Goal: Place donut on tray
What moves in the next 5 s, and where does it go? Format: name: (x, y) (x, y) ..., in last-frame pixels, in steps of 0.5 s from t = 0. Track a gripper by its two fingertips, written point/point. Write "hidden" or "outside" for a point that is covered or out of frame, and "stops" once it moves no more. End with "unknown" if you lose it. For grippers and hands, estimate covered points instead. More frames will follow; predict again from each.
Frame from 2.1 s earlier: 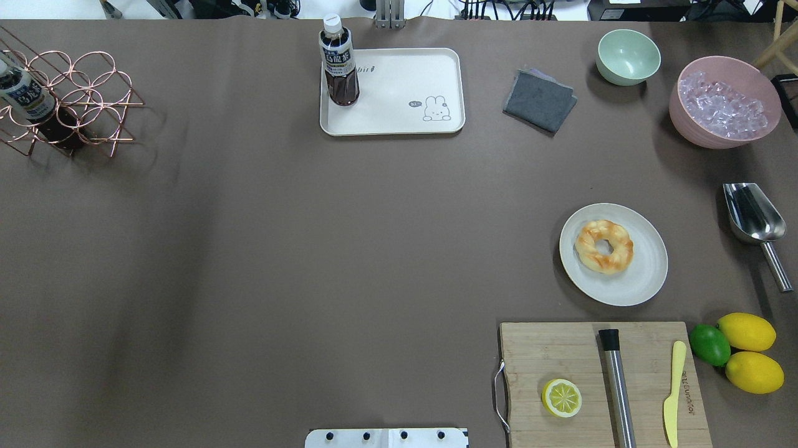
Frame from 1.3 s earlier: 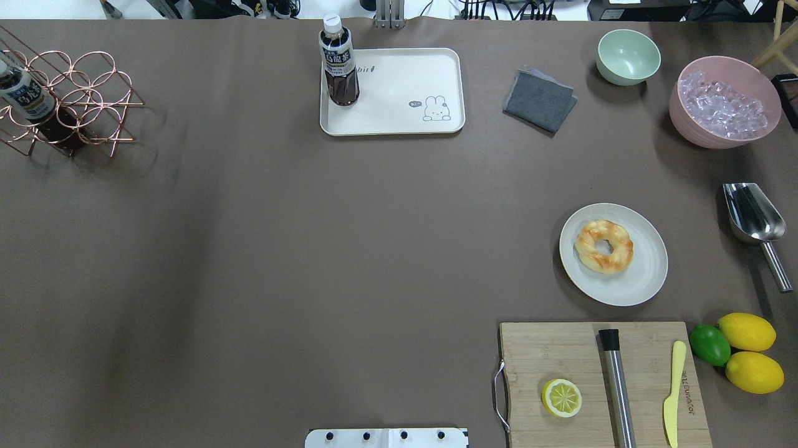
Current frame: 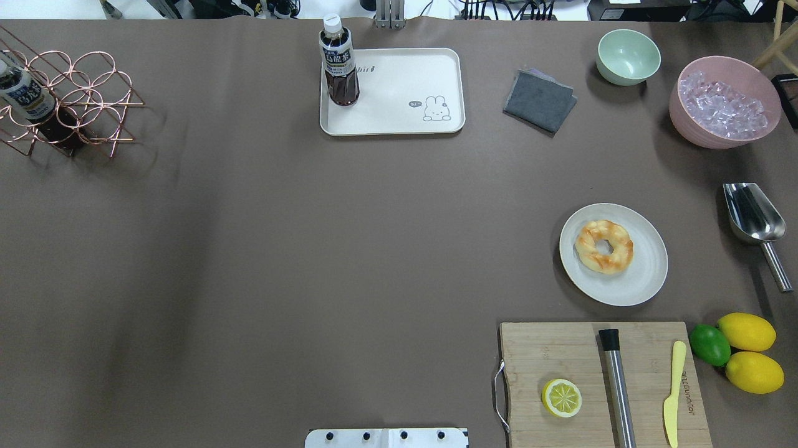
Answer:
white round plate: (614, 254) (614, 254) (614, 254) (614, 254) (614, 254) (614, 254) (614, 254) (614, 254) (599, 250) (561, 236) (524, 207)
golden donut: (605, 246) (605, 246) (605, 246) (605, 246) (605, 246) (605, 246) (605, 246) (605, 246) (591, 243) (555, 228) (518, 199)
black robot gripper: outside outside (788, 183)/(793, 187) (744, 201)/(750, 203) (684, 226)/(691, 227) (655, 239)/(661, 241) (649, 245)/(654, 247) (642, 251)/(647, 253) (635, 252)/(638, 252) (606, 238)/(608, 239) (570, 213)/(572, 215)

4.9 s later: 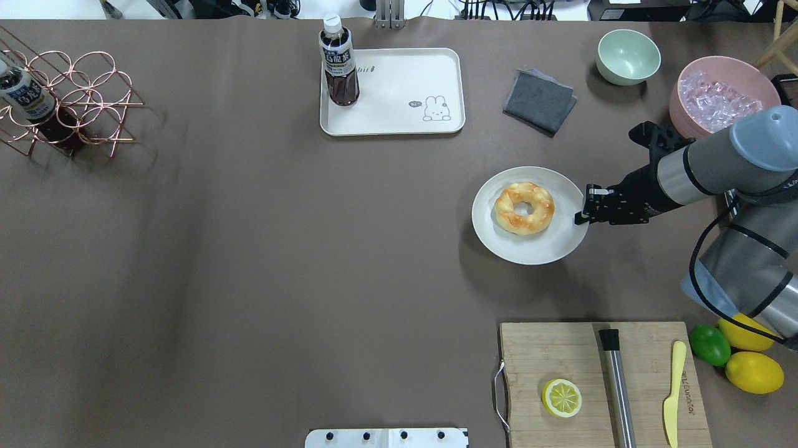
white round plate: (530, 215) (496, 168) (462, 120) (430, 76) (414, 71) (408, 77) (407, 85) stops
golden donut: (524, 208) (492, 161) (461, 114) (430, 71) (415, 66) (409, 72) (407, 80) stops
black robot gripper: (576, 221)/(579, 223) (540, 175)/(543, 178) (504, 129)/(508, 132) (470, 87)/(474, 91) (452, 83)/(456, 87) (444, 85)/(449, 89) (432, 76)/(462, 92) (446, 59)/(486, 81) (505, 52)/(546, 73) outside outside

